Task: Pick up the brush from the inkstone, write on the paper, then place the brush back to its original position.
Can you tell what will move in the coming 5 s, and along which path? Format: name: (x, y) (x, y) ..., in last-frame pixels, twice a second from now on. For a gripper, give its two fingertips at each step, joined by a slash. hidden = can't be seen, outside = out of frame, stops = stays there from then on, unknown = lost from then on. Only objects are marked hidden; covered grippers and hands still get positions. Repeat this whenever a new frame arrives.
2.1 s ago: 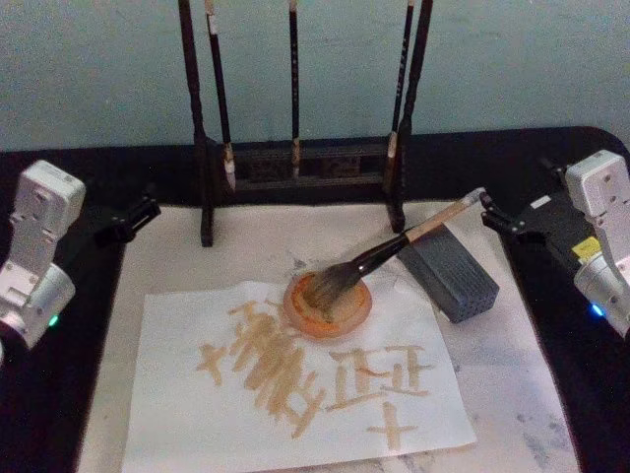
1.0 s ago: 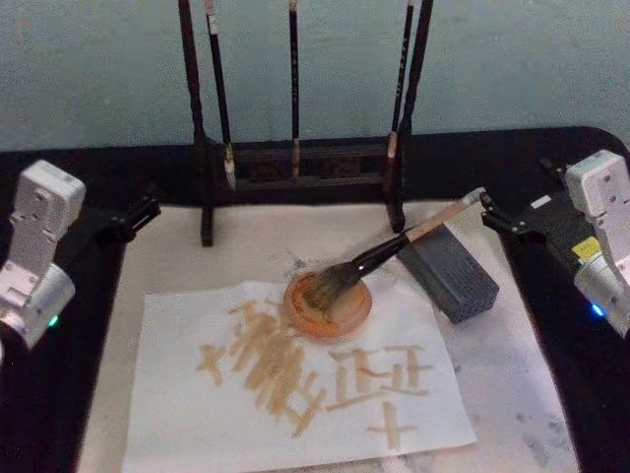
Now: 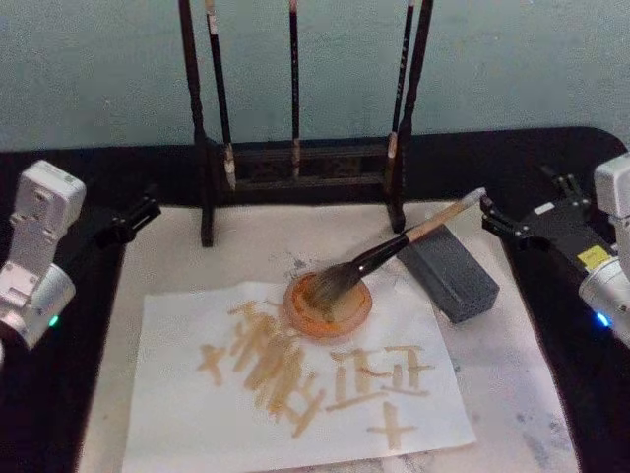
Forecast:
robot's right gripper: (485, 204)/(542, 178) (473, 211)/(527, 192) (478, 211)/(517, 217) (491, 204)/(521, 223) (493, 199)/(515, 224) (487, 200)/(509, 227) (483, 195)/(503, 224) (476, 197)/(492, 228) (463, 199)/(479, 230) (449, 196)/(465, 226) (444, 195)/(461, 224)

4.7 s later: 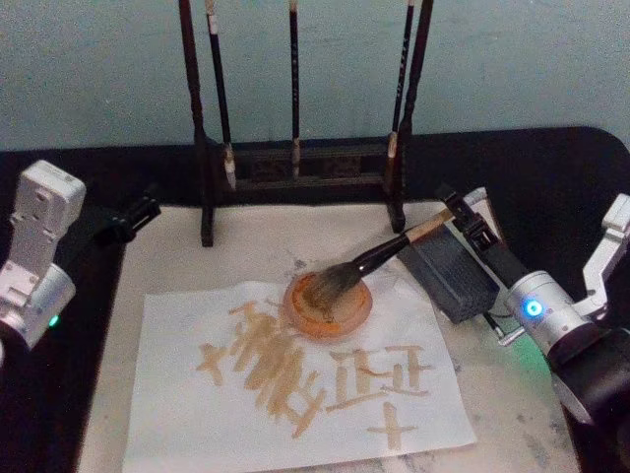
large calligraphy brush: (384, 253) (384, 253) (384, 253) (384, 253) (384, 253) (378, 252) (371, 247) (364, 240) (356, 235) (348, 238) (350, 242)
robot's right gripper: (444, 194)/(461, 224) (446, 196)/(461, 222) (451, 203)/(458, 216) (453, 207)/(457, 213) (453, 207)/(457, 214) (447, 198)/(452, 203) (431, 186)/(437, 190) (415, 174)/(422, 176) (394, 166)/(402, 166) (368, 168)/(377, 164) (352, 171)/(361, 165)

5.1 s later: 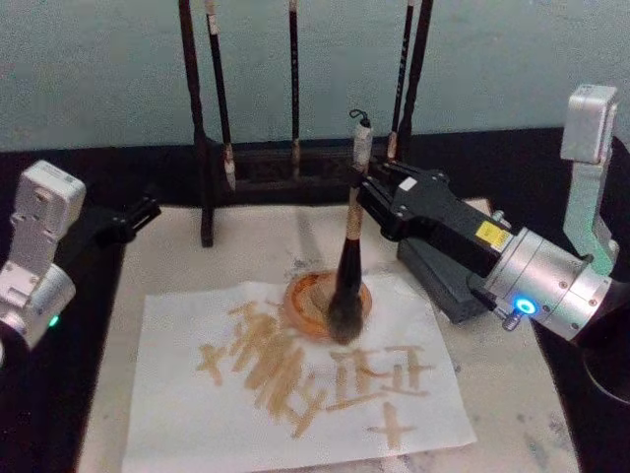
large calligraphy brush: (351, 242) (331, 253) (309, 276) (288, 298) (282, 312) (300, 315) (317, 316) (332, 311) (348, 304) (346, 297) (307, 308)
robot's right gripper: (350, 171)/(359, 164) (329, 184)/(338, 176) (292, 227)/(300, 217) (274, 243)/(283, 233) (284, 245)/(292, 236) (307, 244)/(316, 236) (328, 246)/(336, 239) (348, 242)/(356, 234) (366, 235)/(375, 228) (360, 226)/(368, 218) (309, 230)/(317, 221)

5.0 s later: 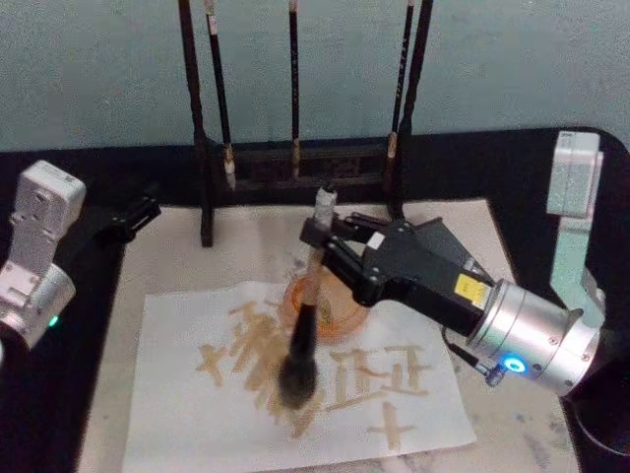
large calligraphy brush: (307, 308) (290, 326) (285, 324) (300, 325) (316, 323) (334, 317) (351, 312) (354, 299) (346, 283) (329, 260) (308, 236)
robot's right gripper: (309, 230)/(317, 221) (280, 244)/(289, 235) (287, 246)/(295, 238) (314, 250)/(322, 242) (339, 248)/(347, 241) (372, 241)/(380, 234) (390, 240)/(398, 234) (388, 227)/(396, 221) (352, 200)/(360, 193) (333, 173)/(341, 167) (324, 154)/(333, 149)

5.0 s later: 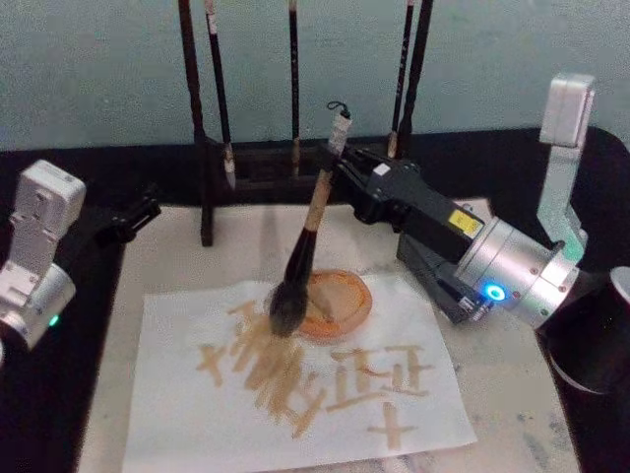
large calligraphy brush: (308, 236) (315, 225) (322, 217) (328, 207) (339, 207) (349, 210) (358, 214) (366, 218) (376, 224) (382, 232) (385, 237)
robot's right gripper: (324, 154)/(333, 149) (325, 139)/(334, 135) (329, 131)/(338, 128) (343, 124)/(352, 122) (355, 126)/(363, 125) (367, 135)/(376, 135) (379, 143)/(387, 143) (393, 147)/(401, 148) (408, 158)/(416, 159) (421, 168)/(429, 170) (425, 179)/(433, 181)

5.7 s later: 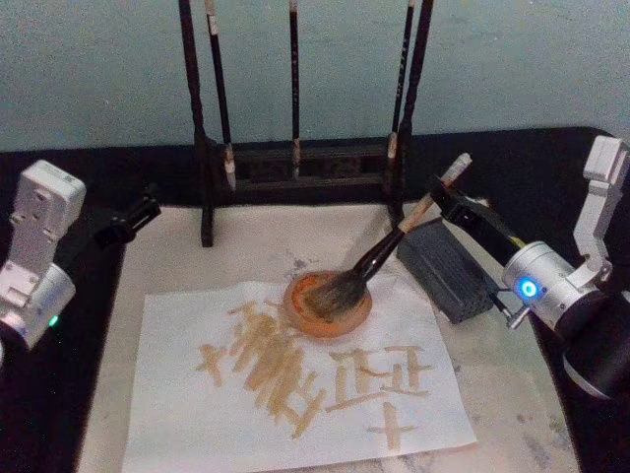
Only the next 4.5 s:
large calligraphy brush: (389, 242) (392, 244) (395, 246) (397, 249) (398, 252) (401, 252) (403, 252) (406, 251) (402, 255) (400, 256)
robot's right gripper: (434, 187)/(442, 190) (439, 186)/(447, 189) (445, 190)/(453, 193) (450, 198)/(458, 201) (453, 205)/(461, 209) (453, 207)/(461, 211) (442, 205)/(469, 216) (444, 200)/(484, 214) (436, 214)/(479, 223) (431, 224)/(476, 232)

